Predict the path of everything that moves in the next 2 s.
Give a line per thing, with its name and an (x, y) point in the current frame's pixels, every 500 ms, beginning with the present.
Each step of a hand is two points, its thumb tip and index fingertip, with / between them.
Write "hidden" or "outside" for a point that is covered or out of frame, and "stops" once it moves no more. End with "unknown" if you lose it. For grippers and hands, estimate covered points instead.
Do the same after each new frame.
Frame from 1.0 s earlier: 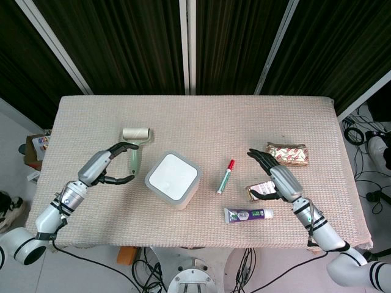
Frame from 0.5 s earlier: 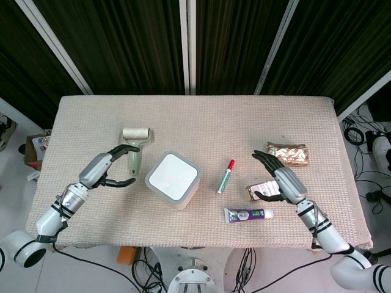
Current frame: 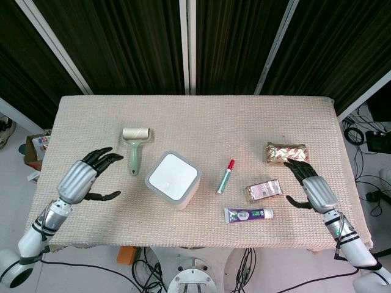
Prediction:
left robot hand: (120, 192)/(123, 157) (142, 218)/(153, 188) (155, 215)/(169, 188) (150, 209)/(159, 181) (107, 194)/(100, 157)
right robot hand: (287, 197)/(283, 163) (299, 201)/(298, 172) (299, 199)/(298, 171) (301, 199)/(300, 170) (307, 199)/(308, 170)

